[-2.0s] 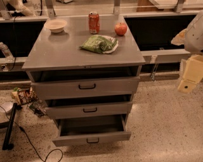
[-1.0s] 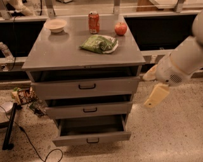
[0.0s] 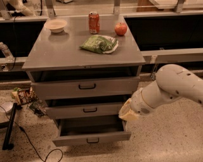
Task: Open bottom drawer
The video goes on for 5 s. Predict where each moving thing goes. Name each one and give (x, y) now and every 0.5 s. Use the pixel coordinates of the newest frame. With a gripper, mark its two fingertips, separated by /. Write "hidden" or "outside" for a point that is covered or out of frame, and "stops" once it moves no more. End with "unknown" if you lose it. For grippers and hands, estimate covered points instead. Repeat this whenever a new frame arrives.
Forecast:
robot gripper with yellow fingers: (119, 114)/(120, 117) (119, 119)/(120, 121) (120, 124)/(121, 126) (119, 126)/(120, 129) (118, 127)/(119, 130) (116, 128)/(117, 130) (113, 125)/(114, 127) (112, 126)/(113, 128) (111, 128)/(112, 130) (111, 129)/(112, 131) (110, 127)/(111, 129)

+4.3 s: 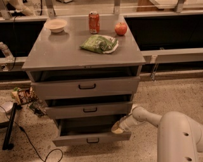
gray drawer with black handle: (92, 131) (92, 131) (92, 131) (92, 131) (92, 131) (92, 132) (92, 134) (92, 135) (92, 136) stops
robot gripper with yellow fingers: (111, 129)/(112, 131) (110, 128)/(111, 130) (109, 126)/(110, 128) (109, 124)/(109, 126) (109, 125)/(110, 127) (110, 129)/(110, 131) (111, 132)/(111, 134) (112, 135)/(113, 137) (113, 138)/(113, 140) (113, 140)/(113, 141) (113, 141)/(114, 143)

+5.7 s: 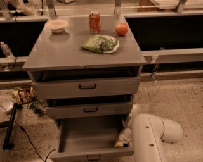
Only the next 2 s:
robot gripper with yellow fingers: (115, 145)/(115, 147) (115, 146)/(116, 148) (115, 148)/(117, 150) (114, 140)/(115, 142) (115, 132)/(115, 134)

